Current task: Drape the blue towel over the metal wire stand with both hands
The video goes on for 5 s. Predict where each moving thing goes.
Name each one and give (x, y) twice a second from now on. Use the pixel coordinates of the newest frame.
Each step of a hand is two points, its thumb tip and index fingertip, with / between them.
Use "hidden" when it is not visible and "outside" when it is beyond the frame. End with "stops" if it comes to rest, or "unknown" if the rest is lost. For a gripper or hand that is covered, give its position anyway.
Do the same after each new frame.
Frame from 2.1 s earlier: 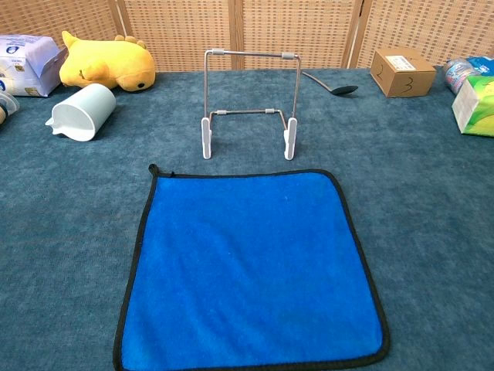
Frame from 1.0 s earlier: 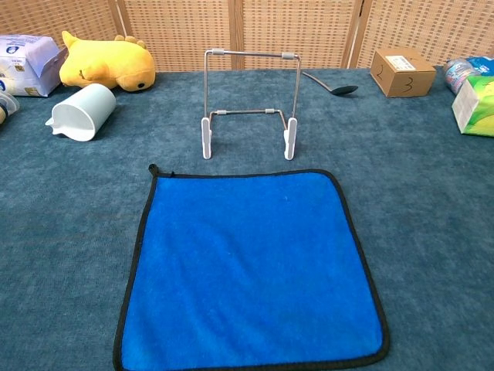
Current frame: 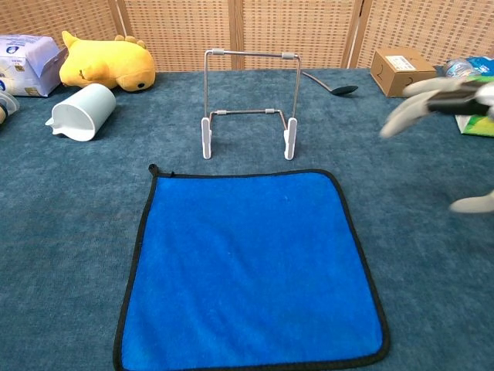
right robot hand: (452, 206)/(383, 134) (396, 221)/(327, 162) (364, 234)/(296, 183) (362, 235)/(295, 189) (364, 237)/(298, 193) (358, 242)/(291, 199) (341, 242)/(275, 203) (326, 229)/(276, 209) (320, 219)/(292, 219) (323, 223)/(307, 226) (326, 221)/(310, 223)

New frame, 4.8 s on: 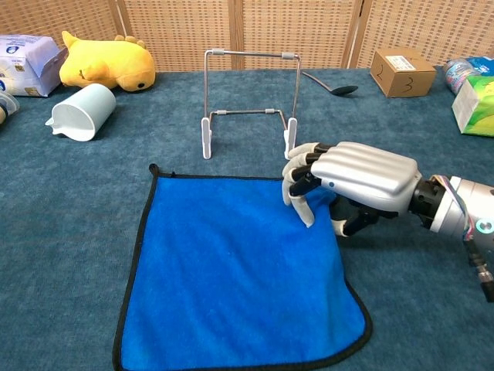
blue towel with black trim: (241, 274) (240, 273) (240, 271) (240, 269) (241, 268) (242, 267) (245, 267) (253, 266) (257, 264) (257, 262) (251, 246)
left robot hand: outside (0, 238)/(52, 177) (59, 250)/(126, 200) (97, 251)/(160, 207) (125, 250)/(185, 208) (137, 250)/(193, 209) (154, 246)/(199, 216) (173, 235)/(206, 226) (177, 231)/(191, 238) (175, 224)/(184, 234) (156, 196)/(168, 205)
right robot hand: (325, 223)/(310, 225) (326, 218)/(310, 220) (328, 213)/(311, 215) (331, 210)/(315, 212) (333, 208)/(316, 209) (334, 206)/(318, 207) (336, 206)/(320, 206) (339, 203)/(322, 203) (341, 200)/(324, 200) (340, 199)/(322, 199) (340, 182)/(319, 180)

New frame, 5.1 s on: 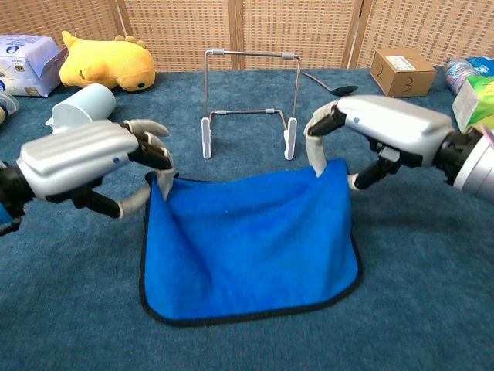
blue towel with black trim: (250, 243) (247, 137) (247, 48) (239, 9) (230, 9) (230, 26) (234, 44) (238, 57) (238, 63) (241, 66) (244, 67)
left robot hand: (151, 189)/(164, 199) (126, 100)/(147, 105) (122, 0)/(143, 0) outside outside outside (147, 4)/(161, 0) (149, 9)/(163, 2) (149, 19)/(162, 11) (151, 23)/(164, 15) (152, 27)/(166, 19)
right robot hand: (340, 178)/(319, 175) (348, 77)/(323, 71) outside outside outside outside (310, 2)/(295, 0) (313, 10)/(296, 0) (314, 17)/(298, 6) (319, 20)/(302, 9) (325, 23)/(308, 12)

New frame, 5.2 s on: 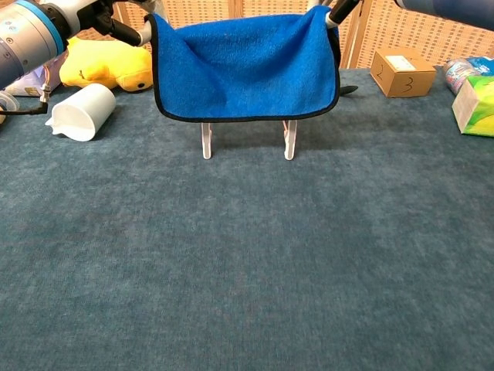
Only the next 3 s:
blue towel with black trim: (245, 68) (247, 78) (251, 90) (252, 97) (247, 100) stops
left robot hand: (153, 29)/(167, 21) (151, 39)/(171, 17) (147, 51)/(167, 6) (136, 60)/(158, 3) (113, 63)/(140, 6) (76, 54)/(100, 0) outside
right robot hand: (327, 24)/(310, 13) (333, 38)/(309, 14) (337, 50)/(302, 5) (345, 58)/(307, 6) (370, 59)/(333, 7) (414, 49)/(378, 0) outside

